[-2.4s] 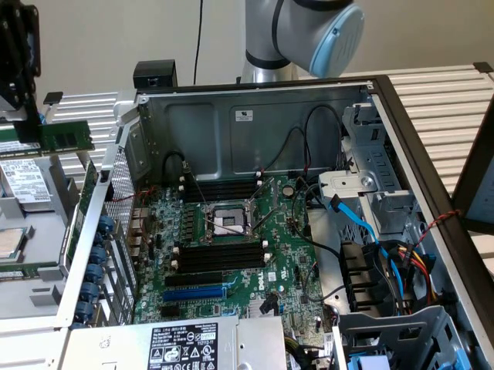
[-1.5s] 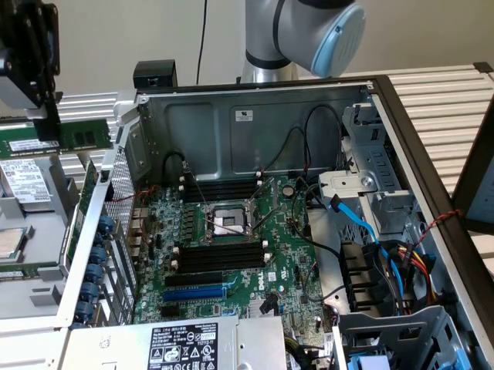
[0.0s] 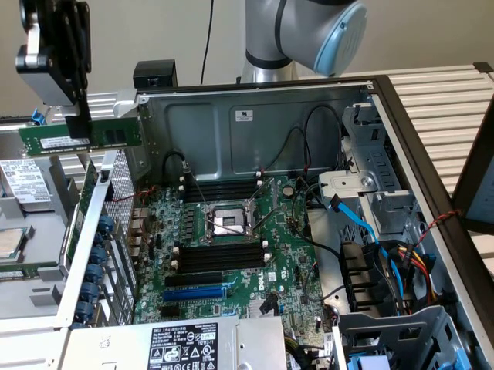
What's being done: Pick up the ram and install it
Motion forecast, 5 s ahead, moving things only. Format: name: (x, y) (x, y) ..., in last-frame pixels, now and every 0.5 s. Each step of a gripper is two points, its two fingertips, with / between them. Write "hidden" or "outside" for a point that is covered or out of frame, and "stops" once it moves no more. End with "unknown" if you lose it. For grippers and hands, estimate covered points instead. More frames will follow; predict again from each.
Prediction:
green RAM stick: (81, 136) (91, 136) (100, 136) (110, 135) (118, 135) (124, 136) (130, 136) (136, 135) (142, 135) (148, 135) (162, 134)
black robot gripper: (79, 137)/(82, 133) (89, 137)/(91, 133) (99, 136)/(101, 132) (109, 136)/(110, 132) (117, 136)/(118, 132) (124, 136)/(125, 132) (130, 136)/(131, 133) (135, 136)/(137, 133) (141, 136)/(143, 133) (147, 136)/(149, 133) (162, 135)/(163, 131)

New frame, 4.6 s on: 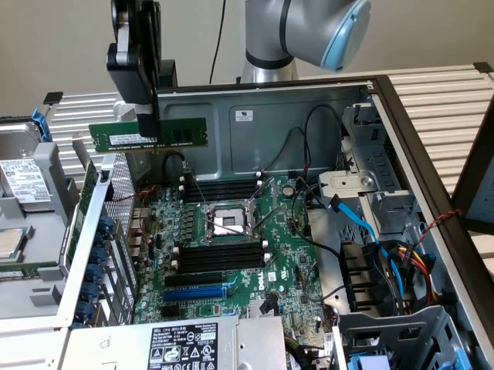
green RAM stick: (149, 135) (166, 134) (183, 133) (198, 131) (207, 128) (217, 124) (224, 121) (221, 120) stops
black robot gripper: (148, 136)/(150, 133) (165, 135)/(167, 131) (182, 134)/(183, 130) (198, 132)/(199, 128) (208, 129)/(208, 125) (218, 125)/(218, 122) (225, 122)/(225, 119) (222, 121)/(222, 117) stops

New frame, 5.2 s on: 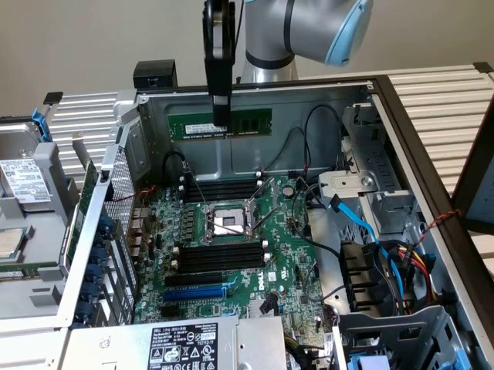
green RAM stick: (220, 125) (219, 133) (219, 140) (219, 148) (220, 155) (220, 162) (220, 169) (221, 176) (216, 183) (210, 190) (211, 201)
black robot gripper: (221, 126)/(221, 123) (220, 133)/(220, 130) (220, 141)/(220, 138) (220, 149)/(220, 146) (220, 156)/(220, 153) (221, 163)/(221, 160) (221, 169)/(221, 166) (222, 177)/(222, 173) (217, 183)/(217, 180) (211, 192)/(211, 189) (212, 203)/(212, 199)

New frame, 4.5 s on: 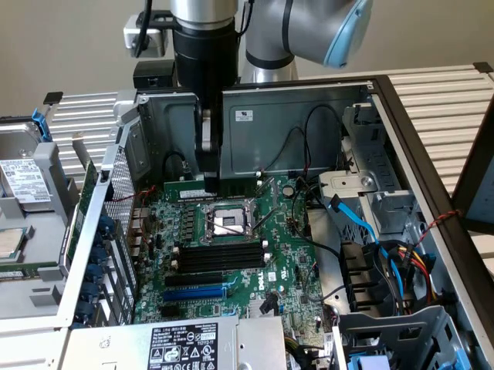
green RAM stick: (210, 190) (211, 201) (213, 211) (214, 219) (215, 225) (217, 228) (219, 232) (221, 235) (221, 238) (222, 240) (221, 243)
black robot gripper: (211, 192)/(211, 189) (212, 203)/(212, 199) (213, 212)/(213, 209) (214, 220)/(214, 217) (215, 227)/(215, 224) (217, 230)/(217, 227) (219, 233)/(219, 230) (221, 237)/(221, 234) (221, 240)/(221, 237) (222, 242)/(222, 239) (221, 245)/(221, 242)

